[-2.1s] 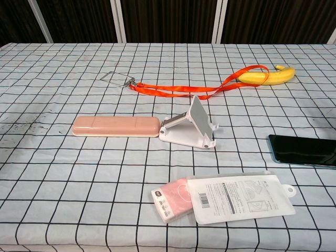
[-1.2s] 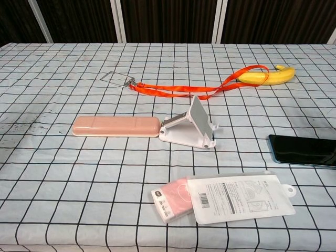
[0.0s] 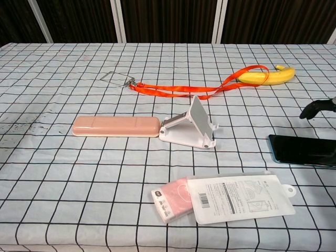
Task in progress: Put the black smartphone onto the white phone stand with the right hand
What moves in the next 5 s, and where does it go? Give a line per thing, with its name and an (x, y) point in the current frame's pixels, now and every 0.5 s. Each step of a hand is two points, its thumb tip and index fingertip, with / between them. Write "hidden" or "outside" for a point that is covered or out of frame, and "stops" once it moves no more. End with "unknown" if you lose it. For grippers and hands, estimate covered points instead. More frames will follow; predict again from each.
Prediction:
black smartphone: (316, 151) (316, 151) (316, 151) (316, 150) (316, 150) (316, 150) (317, 151) (316, 143) (309, 124) (271, 94) (241, 84)
right robot hand: (326, 157)/(300, 117) (317, 164)/(300, 122) (316, 167)/(301, 126) (315, 168)/(301, 127) (315, 167)/(301, 127) (314, 167)/(301, 128) (317, 169)/(307, 136) (319, 161)/(308, 128) (313, 143)/(305, 109) (272, 114)/(266, 82) (240, 103)/(238, 74)

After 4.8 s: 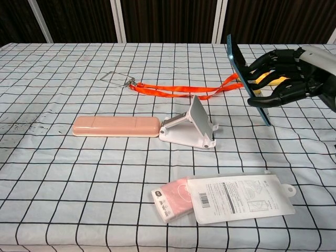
black smartphone: (249, 81) (229, 88) (217, 95) (211, 93) (206, 98) (205, 101) (205, 99) (204, 100) (204, 104) stops
right robot hand: (249, 101)/(245, 71) (228, 107)/(227, 79) (214, 112)/(218, 85) (207, 110)/(214, 84) (202, 113)/(209, 88) (202, 117)/(209, 91) (202, 114)/(209, 89) (200, 116)/(208, 90) (200, 120)/(208, 93) (200, 121)/(208, 93) (198, 123)/(206, 94)

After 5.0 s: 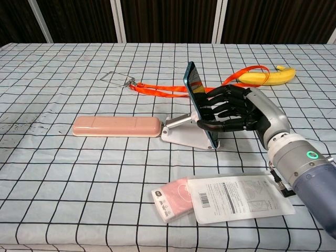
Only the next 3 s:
right robot hand: (198, 123)/(206, 94) (197, 124)/(206, 94) (198, 125)/(215, 82) (207, 131)/(227, 79) (251, 129)/(264, 68) (331, 117)/(334, 44) outside

